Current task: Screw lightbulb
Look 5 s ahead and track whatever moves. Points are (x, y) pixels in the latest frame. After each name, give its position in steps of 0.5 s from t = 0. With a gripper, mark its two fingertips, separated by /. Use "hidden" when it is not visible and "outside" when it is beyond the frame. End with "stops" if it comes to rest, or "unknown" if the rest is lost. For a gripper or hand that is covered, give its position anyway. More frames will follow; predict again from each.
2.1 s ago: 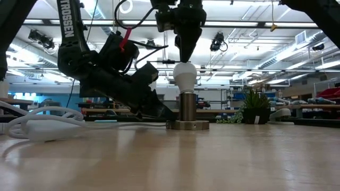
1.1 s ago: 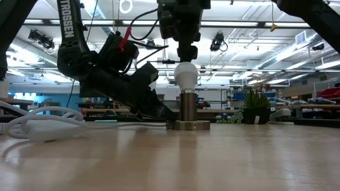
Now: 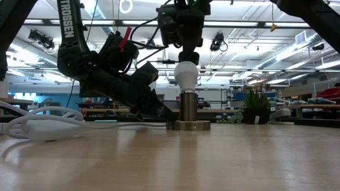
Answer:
robot's right gripper: (185, 59)/(185, 75) (184, 62)/(183, 75) (183, 63)/(183, 76) (191, 75)/(189, 86) (192, 79)/(189, 84) (192, 79)/(188, 79) (188, 79)/(190, 82) (186, 79)/(192, 82) (191, 80)/(184, 82) (189, 78)/(188, 82) (184, 76)/(190, 82)

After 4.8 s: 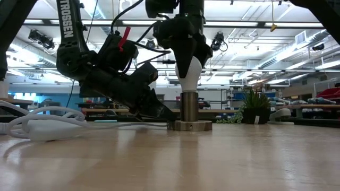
white power cord with switch: (48, 125) (48, 125) (48, 125) (48, 125) (50, 125) (53, 124) (57, 124) (61, 124) (64, 124) stops
robot's right gripper: (183, 77)/(193, 82) (183, 70)/(182, 75) (190, 67)/(178, 71) (189, 67)/(182, 71) (187, 66)/(187, 70) (192, 66)/(191, 70) (191, 66)/(202, 71) (191, 59)/(195, 65) (190, 49)/(180, 56) (194, 64)/(180, 70) (189, 67)/(183, 71)

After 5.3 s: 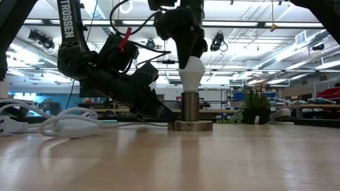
robot's right gripper: (182, 69)/(189, 74) (179, 60)/(182, 67) (196, 60)/(184, 67) (194, 69)/(185, 75) (183, 68)/(195, 75) (186, 57)/(186, 67) (196, 58)/(180, 64) (202, 73)/(184, 77) (195, 73)/(187, 78) (190, 70)/(193, 78) (203, 69)/(194, 75)

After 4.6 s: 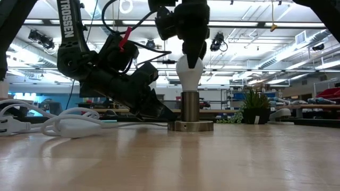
white light bulb: (190, 72) (190, 72) (186, 73) (183, 73) (183, 73) (183, 73) (188, 72) stops
robot's right gripper: (192, 68)/(193, 76) (202, 69)/(192, 75) (195, 69)/(187, 74) (206, 67)/(196, 73) (174, 48)/(173, 60) (180, 62)/(178, 71) (185, 60)/(185, 68) (189, 61)/(191, 67) (180, 56)/(190, 65) (191, 55)/(186, 61) (195, 55)/(182, 62)

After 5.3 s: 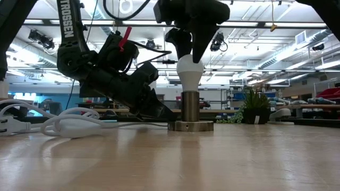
robot's right gripper: (196, 63)/(182, 68) (187, 67)/(192, 73) (183, 57)/(189, 68) (194, 55)/(185, 63) (202, 68)/(185, 71) (192, 66)/(190, 71) (192, 56)/(197, 65) (197, 49)/(189, 58) (195, 52)/(183, 60) (197, 64)/(181, 69) (181, 66)/(187, 71)

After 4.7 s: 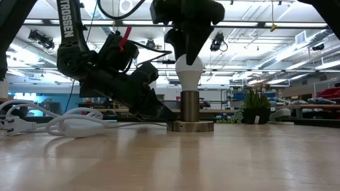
white power cord with switch: (70, 123) (70, 123) (70, 123) (70, 123) (71, 123) (73, 123) (73, 123) (73, 123) (74, 123) (79, 123) (81, 123)
robot's right gripper: (189, 65)/(179, 69) (178, 63)/(186, 70) (192, 53)/(176, 59) (197, 69)/(181, 73) (184, 67)/(194, 74) (185, 48)/(187, 60) (195, 56)/(179, 61) (196, 64)/(178, 68) (183, 63)/(192, 70) (183, 46)/(183, 58) (193, 50)/(177, 56)

